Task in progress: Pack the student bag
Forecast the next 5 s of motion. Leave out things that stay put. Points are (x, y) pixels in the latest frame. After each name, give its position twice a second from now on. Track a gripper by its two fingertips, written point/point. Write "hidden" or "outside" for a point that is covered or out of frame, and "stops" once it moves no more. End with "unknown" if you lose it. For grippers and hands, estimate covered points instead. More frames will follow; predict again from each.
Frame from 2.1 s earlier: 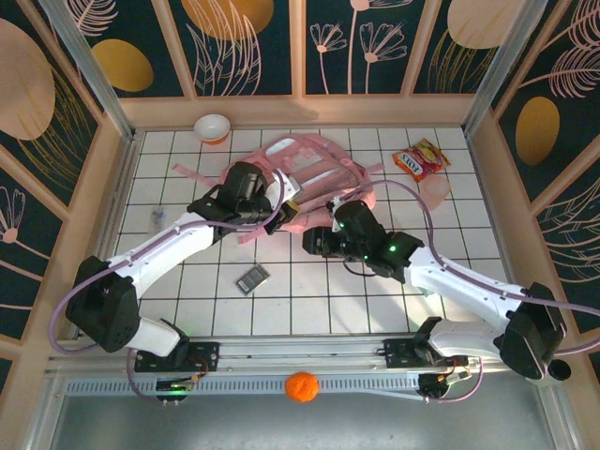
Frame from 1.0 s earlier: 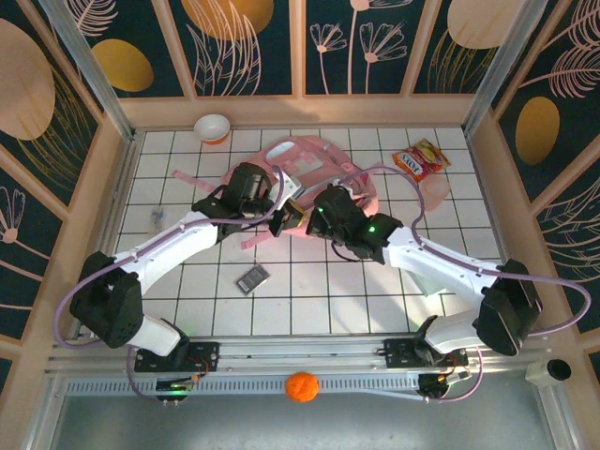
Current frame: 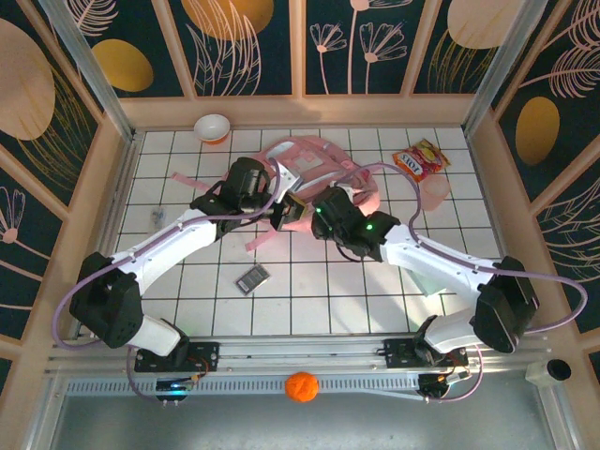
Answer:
pink backpack: (304, 185) (296, 185) (294, 186) (298, 186) (294, 188) (287, 192) (283, 197) (282, 201) (281, 206) (279, 210) (280, 220)
robot's left gripper: (305, 207)/(305, 207) (298, 211)/(298, 211) (296, 214)/(296, 214) (299, 213)/(299, 213) (296, 213)/(296, 213) (284, 225)/(284, 225) (290, 225)/(299, 249) (292, 240)/(292, 240) (283, 228)/(289, 252) (309, 249)/(309, 250) (292, 257)/(292, 258)
robot's right gripper: (318, 220)/(327, 221) (341, 217)/(341, 217) (316, 229)/(327, 226) (312, 222)/(317, 222) (318, 224)/(318, 224) (327, 234)/(327, 234) (321, 246)/(321, 246) (337, 239)/(337, 239) (329, 247)/(329, 247) (323, 251)/(323, 251) (348, 235)/(348, 235)

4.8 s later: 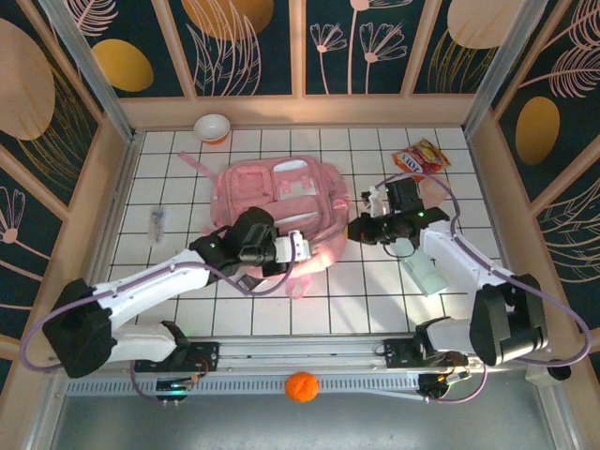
pink backpack: (280, 217) (279, 224) (284, 222) (288, 221) (294, 221) (294, 222) (292, 223) (291, 225) (289, 226) (288, 226) (293, 222)
robot's left gripper: (300, 253)/(300, 253) (293, 237)/(302, 264) (316, 249)/(316, 250) (317, 244)/(317, 244) (309, 194)/(320, 223) (304, 224)/(305, 257) (301, 241)/(301, 241) (295, 233)/(295, 233) (294, 235)/(294, 235) (293, 233)/(293, 233) (293, 222)/(293, 222)
robot's right gripper: (346, 235)/(346, 235) (338, 240)/(338, 240) (339, 239)/(340, 239) (354, 217)/(361, 219) (370, 201)/(387, 198) (368, 213)/(384, 205) (367, 216)/(381, 205) (353, 218)/(363, 201) (339, 219)/(342, 201) (336, 214)/(337, 210) (340, 203)/(340, 203)

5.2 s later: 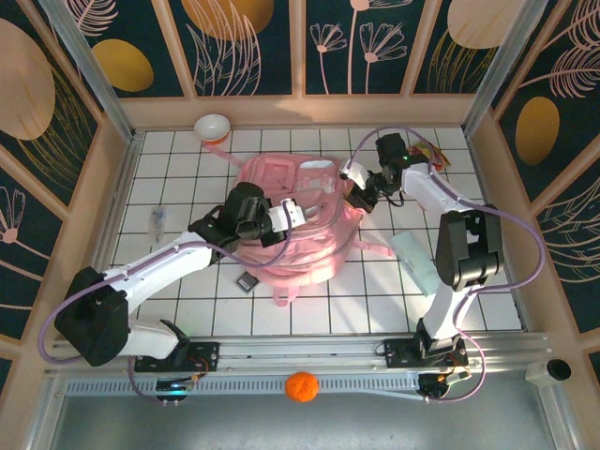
pink backpack: (296, 219) (298, 214) (295, 216) (293, 211) (293, 207) (292, 208) (289, 211) (290, 215) (293, 219) stops
robot's left gripper: (294, 217)/(294, 218) (292, 209)/(292, 209) (292, 220)/(292, 221) (289, 212)/(289, 212) (292, 197)/(292, 197) (298, 198)/(299, 199) (298, 201)/(299, 201) (300, 208)/(300, 208) (305, 215)/(305, 215) (298, 210)/(299, 211) (274, 196)/(290, 204)
robot's right gripper: (345, 201)/(345, 201) (344, 204)/(344, 204) (338, 223)/(340, 217) (339, 217)/(339, 216) (326, 219)/(326, 218) (321, 220)/(321, 220) (314, 223)/(318, 225) (336, 211)/(343, 221) (324, 205)/(330, 215) (323, 209)/(323, 209) (315, 209)/(315, 209)

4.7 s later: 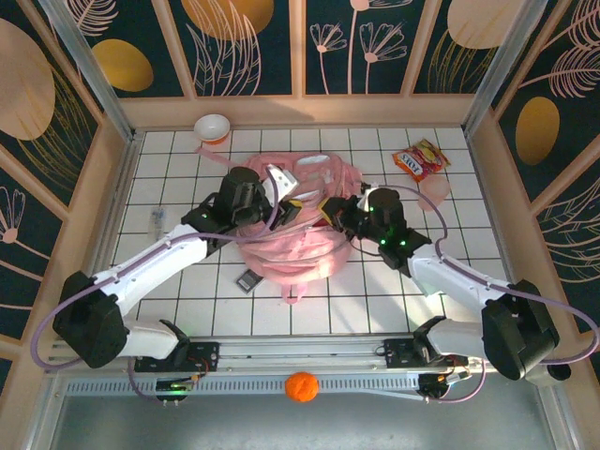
pink backpack: (296, 217) (295, 218) (297, 217) (298, 215) (299, 213) (307, 214) (315, 214) (320, 217) (321, 222) (320, 217) (318, 210)
robot's left gripper: (287, 189)/(298, 203) (285, 220)/(301, 226) (286, 242)/(301, 244) (293, 240)/(294, 241) (267, 235)/(267, 235) (266, 232)/(266, 232) (281, 230)/(281, 230) (259, 221)/(259, 221) (250, 198)/(250, 198) (229, 181)/(251, 180) (253, 166)/(275, 186)
robot's right gripper: (320, 206)/(320, 207) (314, 210)/(314, 210) (312, 211)/(312, 212) (311, 209)/(312, 210) (324, 199)/(325, 200) (327, 185)/(332, 194) (303, 194)/(305, 200) (307, 202)/(307, 202) (319, 187)/(319, 187) (309, 154)/(309, 154) (309, 162)/(309, 163)

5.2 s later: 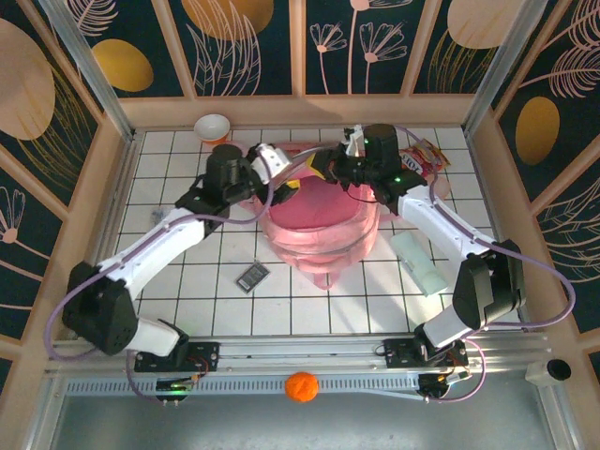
pink backpack: (318, 207) (313, 206) (310, 205) stops
mint green pencil case: (418, 263) (418, 263) (418, 263) (418, 263) (418, 263) (414, 247) (373, 195) (346, 198) (318, 201) (302, 202) (302, 201)
robot's left gripper: (277, 154)/(295, 180) (293, 162)/(294, 163) (286, 162)/(288, 164) (287, 163)/(289, 164) (287, 163)/(289, 165) (287, 163)/(288, 165) (287, 164)/(289, 166) (293, 165)/(294, 167) stops
robot's right gripper: (307, 164)/(307, 164) (361, 160)/(375, 169) (409, 231)/(434, 229) (406, 251)/(431, 244) (399, 259)/(423, 252) (398, 240)/(416, 236) (359, 192)/(377, 181) (311, 222)/(315, 199) (316, 215)/(315, 190) (314, 203)/(330, 184) (303, 216)/(313, 225)

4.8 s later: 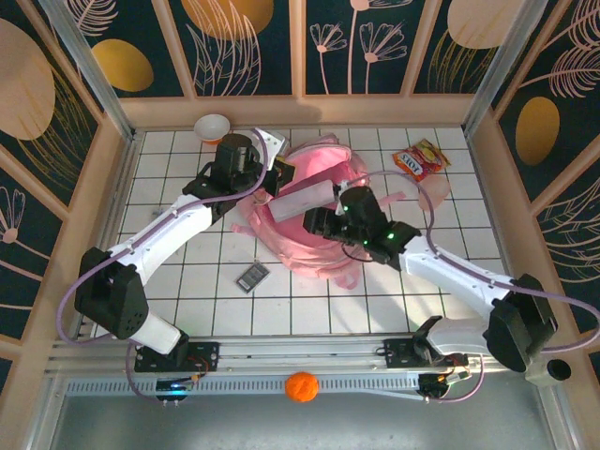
pink backpack: (308, 207) (308, 207) (308, 208) (308, 209) (310, 212) (312, 215) (312, 222) (317, 225) stops
mint green pencil case: (302, 201) (303, 201) (300, 196) (299, 193) (301, 194) (302, 195) (304, 200) (313, 204) (321, 206) (317, 209) (317, 209)
robot's left gripper: (291, 164)/(293, 166) (293, 165)/(295, 166) (293, 168)/(295, 170) (290, 169)/(291, 170) (291, 177)/(293, 178) (294, 185)/(296, 187) (292, 188)/(294, 190) (230, 160)/(252, 171) (137, 202)/(166, 201) (142, 229)/(168, 229) (152, 230)/(164, 229)
robot's right gripper: (305, 218)/(319, 222) (300, 209)/(306, 218) (297, 190)/(302, 197) (302, 192)/(314, 203) (314, 158)/(338, 160) (323, 188)/(338, 153) (310, 187)/(311, 172) (331, 192)/(332, 189) (327, 197)/(328, 194) (323, 200)/(325, 198) (323, 201)/(325, 198)

